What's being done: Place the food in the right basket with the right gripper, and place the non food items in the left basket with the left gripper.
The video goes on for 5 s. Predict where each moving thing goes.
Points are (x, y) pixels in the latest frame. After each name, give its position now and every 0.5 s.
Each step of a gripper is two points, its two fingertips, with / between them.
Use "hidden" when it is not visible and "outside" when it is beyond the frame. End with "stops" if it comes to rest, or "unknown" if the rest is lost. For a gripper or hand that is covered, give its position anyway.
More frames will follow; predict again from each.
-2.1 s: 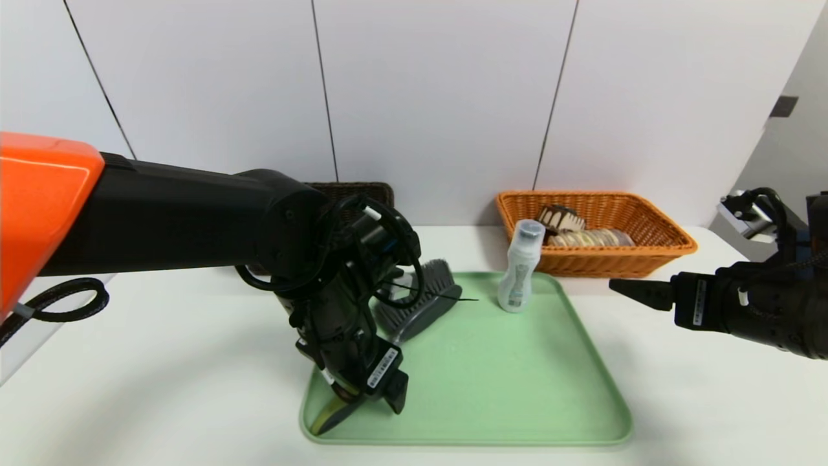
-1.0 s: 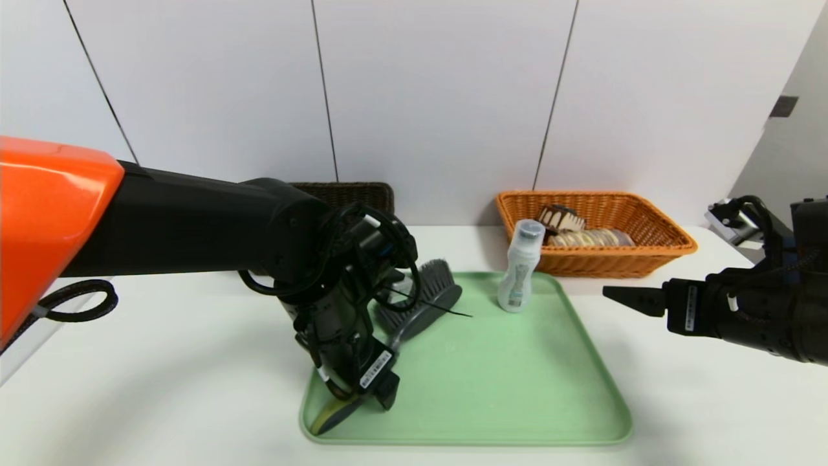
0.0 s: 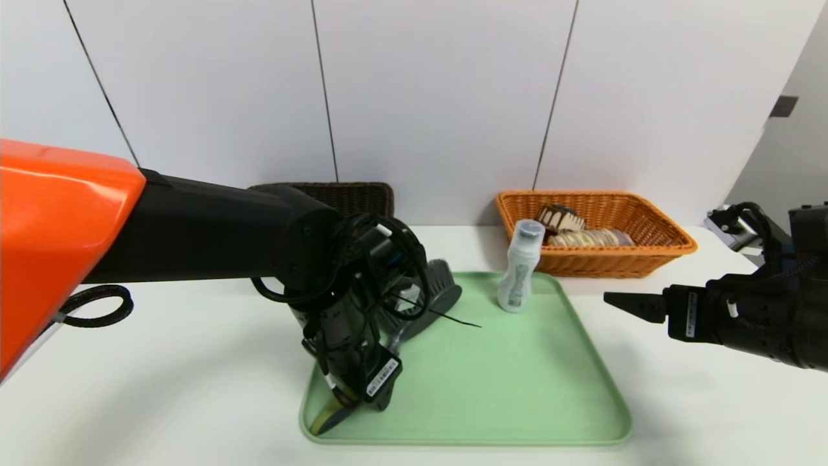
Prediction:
grey brush with green handle: (393, 340) (392, 340) (397, 338) (403, 331) (392, 322) (367, 307) (330, 277) (274, 216) (220, 183) (195, 172) (211, 176)
robot's left gripper: (347, 367)/(386, 401) (359, 380)/(371, 391) (365, 375)/(377, 386) (379, 366)/(392, 376) (369, 348)/(383, 359) (341, 334)/(357, 345) (300, 304)/(317, 315) (212, 246)/(227, 257) (151, 199)/(165, 210) (132, 191)/(144, 202) (148, 195)/(156, 208)
robot's right gripper: (611, 300)/(670, 303) (612, 300)/(671, 302) (614, 303)/(674, 305) (619, 308)/(679, 310) (622, 308)/(682, 310) (627, 308)/(688, 309) (635, 315)/(697, 316) (640, 322)/(703, 323) (644, 329)/(710, 331) (648, 347)/(715, 349) (654, 358)/(723, 359)

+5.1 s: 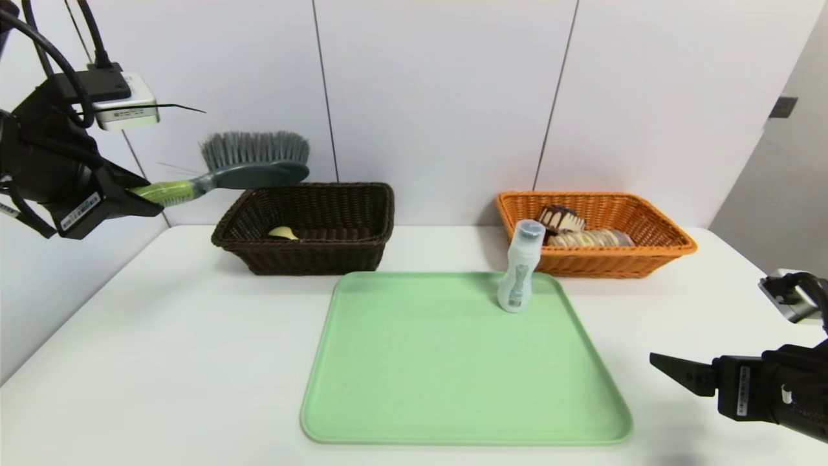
grey brush with green handle: (213, 177) (254, 189) (277, 192) (284, 199) (286, 207) (287, 215) stops
robot's left gripper: (154, 193)/(162, 206) (197, 201)/(201, 214) (224, 196)/(226, 208) (238, 198)/(238, 210) (245, 201)/(244, 213) (249, 199)/(247, 220) (249, 184)/(247, 225) (263, 183)/(280, 220) (240, 188)/(277, 177) (162, 210)/(222, 194) (103, 241)/(187, 244)
robot's right gripper: (656, 362)/(726, 364) (661, 365)/(732, 367) (657, 367)/(728, 369) (651, 367)/(722, 369) (645, 361)/(714, 363) (640, 359)/(708, 362) (638, 361)/(706, 363) (627, 319)/(691, 322) (585, 312)/(643, 305) (545, 317)/(601, 304) (513, 286)/(568, 277)

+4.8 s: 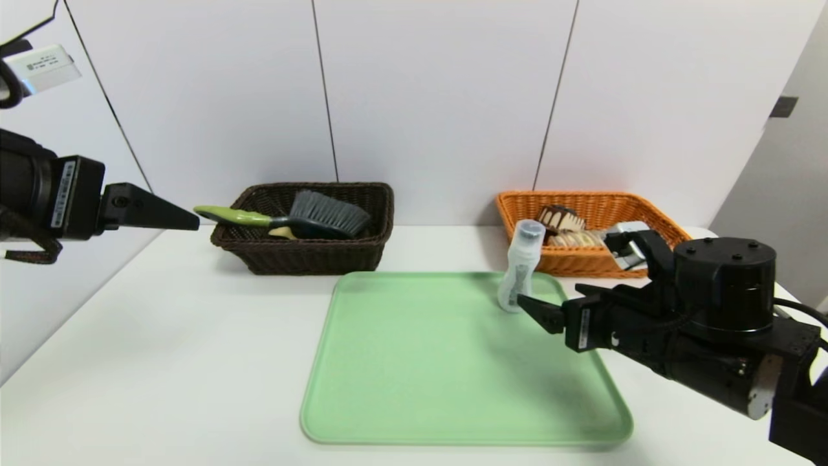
white plastic bottle: (520, 265) (520, 265) (520, 265) (520, 265) (520, 265) (511, 258) (496, 247) (481, 235) (431, 174) (381, 129) (354, 172)
robot's left gripper: (117, 226)/(193, 222) (89, 261)/(176, 264) (83, 270)/(171, 272) (78, 270)/(166, 271) (78, 269)/(166, 270) (78, 269)/(166, 270) (73, 272)/(161, 273) (66, 275)/(155, 277) (57, 275)/(147, 277) (57, 274)/(146, 276) (60, 283)/(149, 285)
robot's right gripper: (524, 301)/(579, 289) (505, 286)/(560, 278) (497, 279)/(551, 272) (491, 275)/(544, 269) (490, 272)/(543, 267) (504, 269)/(527, 267) (507, 262)/(523, 261) (468, 239)/(486, 238) (408, 160)/(427, 161) (365, 129)/(383, 130) (341, 170)/(358, 170)

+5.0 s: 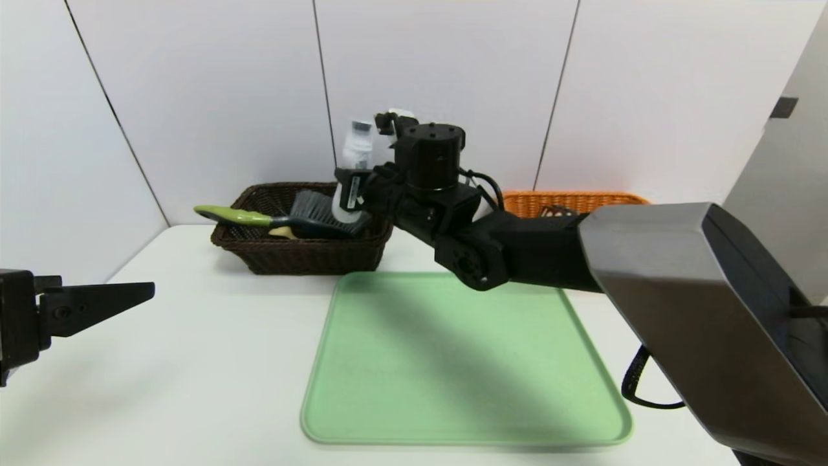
white plastic bottle: (354, 172) (354, 186) (362, 189) (365, 191) (366, 192) (360, 207) (356, 216) stops
robot's left gripper: (60, 283)/(149, 285) (66, 287)/(152, 291) (62, 288)/(149, 291) (63, 292)/(149, 296) (61, 292)/(148, 297) (59, 292)/(146, 297) (56, 294)/(143, 299) (27, 246)/(121, 244) outside/(67, 208) outside outside
robot's right gripper: (341, 170)/(358, 170) (343, 184)/(359, 183) (350, 190)/(365, 188) (355, 192)/(370, 190) (358, 192)/(373, 190) (355, 194)/(378, 190) (346, 189)/(385, 183) (372, 124)/(424, 123) (518, 168)/(578, 164) (698, 181)/(782, 188) outside

